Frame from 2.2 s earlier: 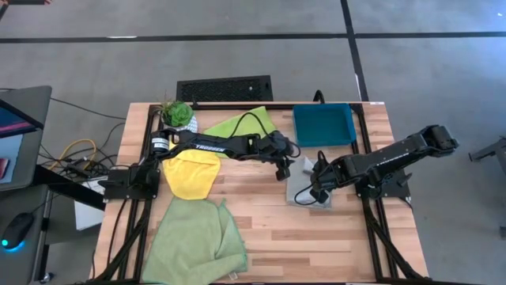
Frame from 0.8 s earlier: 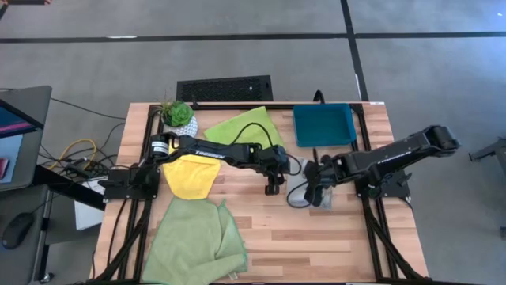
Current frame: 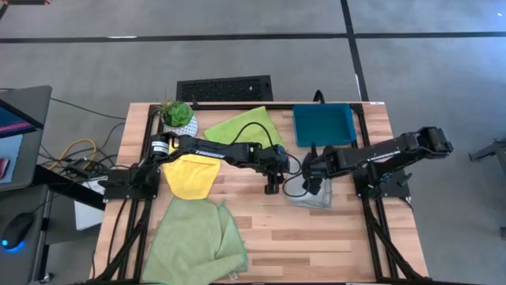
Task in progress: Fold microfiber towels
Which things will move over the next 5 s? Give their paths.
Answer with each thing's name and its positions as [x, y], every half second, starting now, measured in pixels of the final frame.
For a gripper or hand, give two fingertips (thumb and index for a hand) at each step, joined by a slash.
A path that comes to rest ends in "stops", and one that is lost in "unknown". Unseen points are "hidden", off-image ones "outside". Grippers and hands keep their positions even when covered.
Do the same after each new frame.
robot's left gripper: [285, 173]/[285, 179] [287, 172]/[286, 179] [291, 174]/[291, 181] [297, 174]/[297, 180] [294, 175]/[294, 182] [294, 174]/[293, 181] [285, 178]/[282, 184] [288, 179]/[284, 185] [292, 181]/[288, 187] [291, 183]/[291, 183] [301, 180]/[301, 180]
robot's right gripper: [310, 174]/[315, 167] [311, 172]/[316, 165] [312, 180]/[315, 171] [314, 184]/[315, 174] [313, 184]/[315, 175] [313, 184]/[315, 175] [313, 184]/[315, 175] [312, 184]/[314, 175] [313, 184]/[315, 175] [313, 183]/[315, 174] [319, 181]/[321, 172]

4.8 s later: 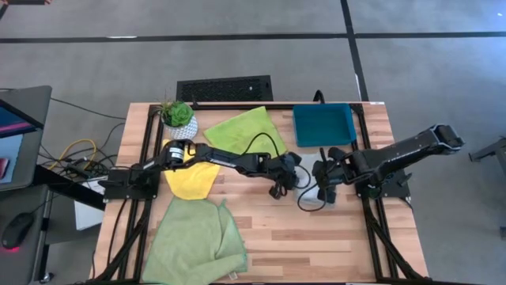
robot's left gripper: [299, 181]/[299, 181] [298, 179]/[298, 179] [289, 184]/[289, 184] [292, 182]/[291, 183] [293, 175]/[291, 181] [286, 163]/[285, 168] [293, 151]/[295, 156] [292, 152]/[294, 156] [292, 153]/[294, 158] [292, 157]/[293, 162] [295, 162]/[295, 162]

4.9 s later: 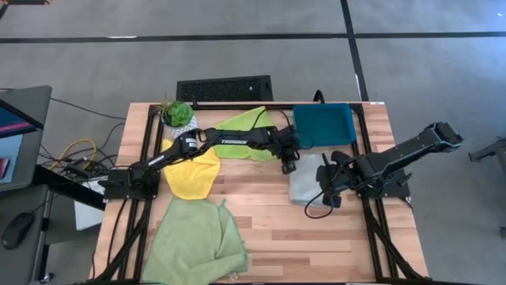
gray microfiber towel: [312, 180] [313, 174] [315, 154] [315, 141] [315, 133] [315, 124] [314, 118] [311, 117] [313, 121] [319, 126] [321, 128]
operator's hand: outside outside outside outside outside [289, 281]/[301, 271] [287, 279]/[302, 269] [286, 278]/[301, 267] [291, 281]/[305, 272] [298, 283]/[312, 279] [296, 283]/[313, 279]
robot's left gripper: [294, 162]/[294, 162] [305, 152]/[305, 152] [312, 130]/[312, 130] [316, 114]/[316, 114] [316, 97]/[316, 97] [316, 95]/[316, 95] [314, 90]/[314, 90] [314, 96]/[314, 96] [317, 105]/[318, 105] [326, 118]/[326, 118] [324, 118]/[324, 118]
robot's right gripper: [323, 185]/[325, 176] [330, 178]/[333, 169] [331, 178]/[334, 169] [331, 178]/[334, 169] [331, 177]/[334, 168] [330, 174]/[334, 165] [328, 170]/[331, 161] [328, 168]/[331, 158] stops

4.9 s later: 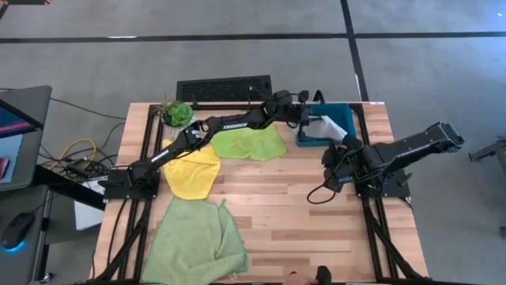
robot's left gripper: [324, 118]/[324, 118] [324, 119]/[324, 119] [324, 120]/[324, 120] [324, 121]/[324, 121] [324, 121]/[324, 121] [321, 116]/[321, 116] [320, 111]/[320, 112] [318, 107]/[319, 111] [312, 98]/[315, 105] [307, 110]/[309, 117] [293, 118]/[294, 126]
robot's right gripper: [328, 165]/[332, 156] [333, 145]/[340, 137] [333, 133]/[341, 126] [331, 129]/[339, 120] [330, 130]/[336, 121] [330, 131]/[332, 127] [330, 126]/[330, 126] [332, 124]/[332, 124] [336, 119]/[337, 118] [336, 120]/[337, 119] [332, 122]/[333, 121]

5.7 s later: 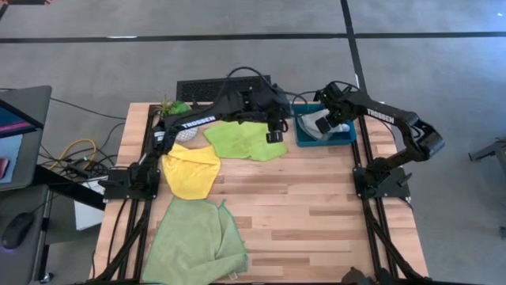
lime green microfiber towel: [248, 137] [248, 137] [248, 137] [248, 137] [248, 137] [248, 137] [248, 137] [248, 137] [249, 140] [252, 144] [256, 148]
robot's left gripper: [284, 112]/[285, 121] [276, 111]/[277, 120] [251, 112]/[254, 120] [223, 128]/[228, 136] [208, 150]/[213, 157] [206, 159]/[211, 165] [209, 159]/[214, 166] [209, 159]/[214, 166] [209, 159]/[214, 166] [221, 165]/[225, 172] [240, 163]/[243, 171]
robot's right gripper: [332, 122]/[336, 119] [335, 111]/[344, 107] [321, 121]/[329, 112] [309, 146]/[312, 136] [295, 163]/[295, 152] [283, 160]/[283, 151] [282, 156]/[283, 148] [286, 158]/[287, 150] [288, 160]/[288, 158] [289, 162]/[290, 161] [282, 144]/[282, 144]

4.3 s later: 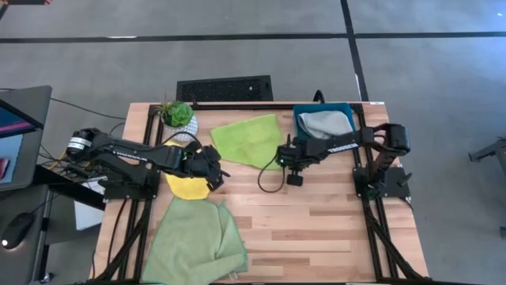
lime green microfiber towel: [250, 142] [254, 146] [257, 149] [258, 150] [259, 150] [259, 151] [259, 151] [258, 149] [256, 145] [255, 143] [257, 150]
robot's left gripper: [214, 162]/[219, 168] [230, 165]/[233, 172] [249, 161]/[252, 169] [231, 140]/[236, 143] [221, 138]/[227, 140] [227, 138]/[232, 140] [227, 139]/[233, 140] [231, 136]/[234, 137] [235, 125]/[235, 125] [224, 115]/[224, 115] [223, 130]/[223, 130]
robot's right gripper: [292, 164]/[292, 164] [287, 151]/[287, 151] [281, 140]/[281, 140] [288, 155]/[288, 155] [287, 157]/[287, 157] [287, 157]/[287, 157] [287, 157]/[287, 157] [287, 157]/[287, 157] [290, 154]/[290, 154] [293, 156]/[293, 156] [296, 161]/[297, 161]

